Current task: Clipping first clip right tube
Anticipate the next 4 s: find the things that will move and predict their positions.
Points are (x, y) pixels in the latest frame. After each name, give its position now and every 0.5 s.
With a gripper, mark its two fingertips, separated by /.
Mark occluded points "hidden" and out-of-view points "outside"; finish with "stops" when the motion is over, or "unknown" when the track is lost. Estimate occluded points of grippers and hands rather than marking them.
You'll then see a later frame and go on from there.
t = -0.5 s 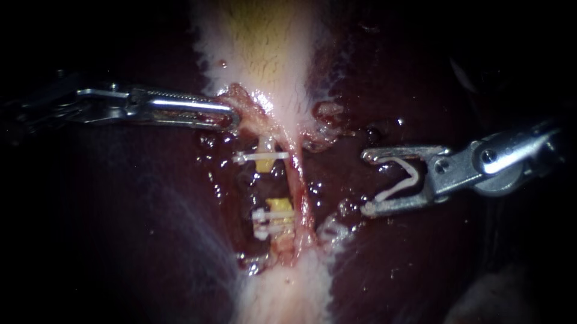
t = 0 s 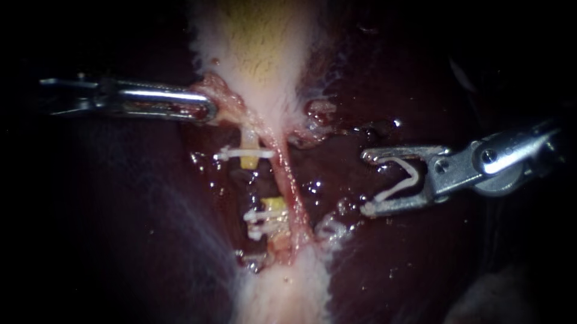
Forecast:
white surgical clip: (399, 178) (367, 188) (335, 198) (303, 208) (290, 218) (284, 237) (284, 243) (280, 247) (276, 246)
red tissue tube: (289, 188) (285, 186) (281, 183) (277, 181) (277, 181) (270, 192) (270, 195) stops
left gripper: (216, 111)/(211, 102) (212, 108)/(206, 99) (207, 106)/(201, 97) (202, 103)/(196, 95) stops
right gripper: (363, 156)/(362, 210) (335, 166)/(331, 218) (307, 177)/(301, 227) (279, 187)/(270, 236) (269, 199)/(258, 246) (252, 219)/(250, 271) (253, 226)/(250, 278) (251, 232)/(247, 280) (248, 238)/(245, 262)

